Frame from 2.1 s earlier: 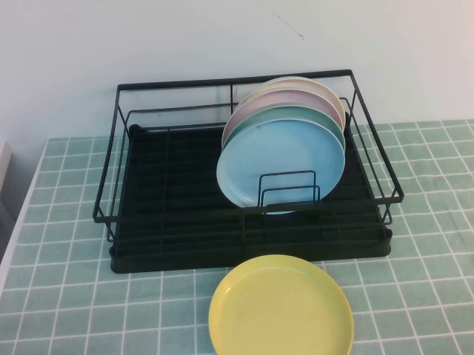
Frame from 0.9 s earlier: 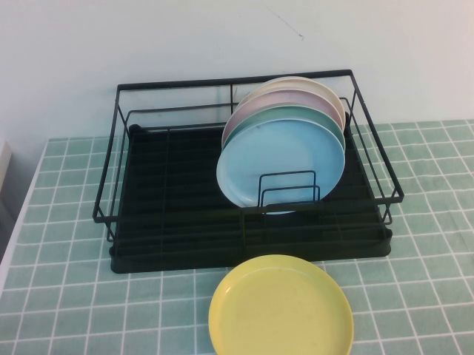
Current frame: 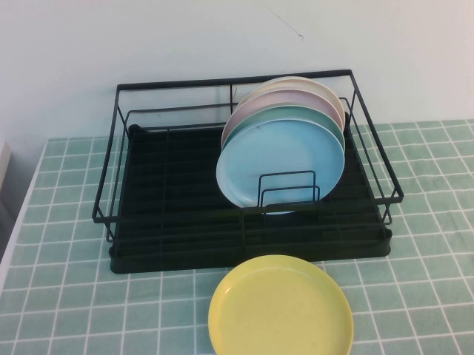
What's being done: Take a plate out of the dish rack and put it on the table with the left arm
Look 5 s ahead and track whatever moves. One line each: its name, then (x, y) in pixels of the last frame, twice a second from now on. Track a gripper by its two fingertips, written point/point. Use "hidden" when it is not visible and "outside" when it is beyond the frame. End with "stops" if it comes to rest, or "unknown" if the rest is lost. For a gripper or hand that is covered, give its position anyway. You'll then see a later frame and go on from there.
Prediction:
light blue plate: (281, 166) (281, 166) (281, 166) (281, 166) (281, 166) (281, 166) (281, 166) (284, 159) (301, 127) (317, 95) (288, 173)
robot's left gripper: outside outside outside (108, 141)/(108, 141) (187, 152)/(206, 160) (211, 133)/(229, 150) (215, 137)/(233, 152) (226, 140)/(244, 150) (236, 133)/(241, 136) (241, 66)/(241, 66) (202, 138)/(203, 138)

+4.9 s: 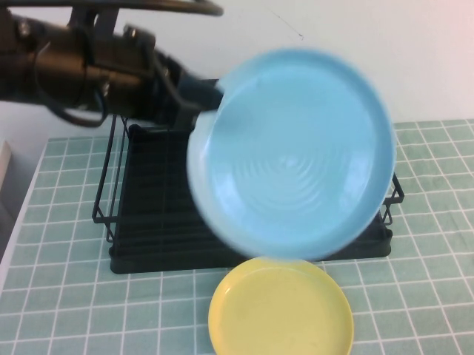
light blue plate: (291, 154) (275, 247) (265, 284) (268, 302) (281, 312) stops
robot's left gripper: (216, 99)/(216, 100) (184, 237)/(185, 237) (189, 275)/(189, 275) (198, 283)/(200, 283) (205, 286)/(220, 281) (235, 251)/(236, 251) (178, 184)/(178, 184) (139, 192)/(139, 192) (81, 235)/(81, 235) outside outside

